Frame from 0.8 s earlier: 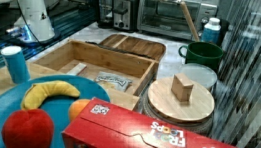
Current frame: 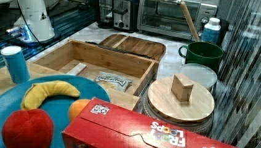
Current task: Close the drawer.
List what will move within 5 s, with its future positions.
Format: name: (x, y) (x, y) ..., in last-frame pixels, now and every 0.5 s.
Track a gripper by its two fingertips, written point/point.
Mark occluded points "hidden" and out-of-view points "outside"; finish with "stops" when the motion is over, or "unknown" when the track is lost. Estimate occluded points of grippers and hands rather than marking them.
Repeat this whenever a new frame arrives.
wooden drawer with black handle: (98, 72) (98, 72) (98, 72) (98, 72) (98, 72) (98, 72) (98, 72) (95, 75) (92, 77) (82, 86) (69, 97)
black robot gripper: outside (130, 5)/(131, 6) (132, 12)/(134, 12) (135, 23)/(137, 23) (135, 36)/(137, 37) (131, 42)/(132, 43) (126, 48)/(128, 49) (122, 52)/(124, 53) (118, 56)/(120, 57) (111, 64)/(113, 65) (101, 74)/(104, 75)

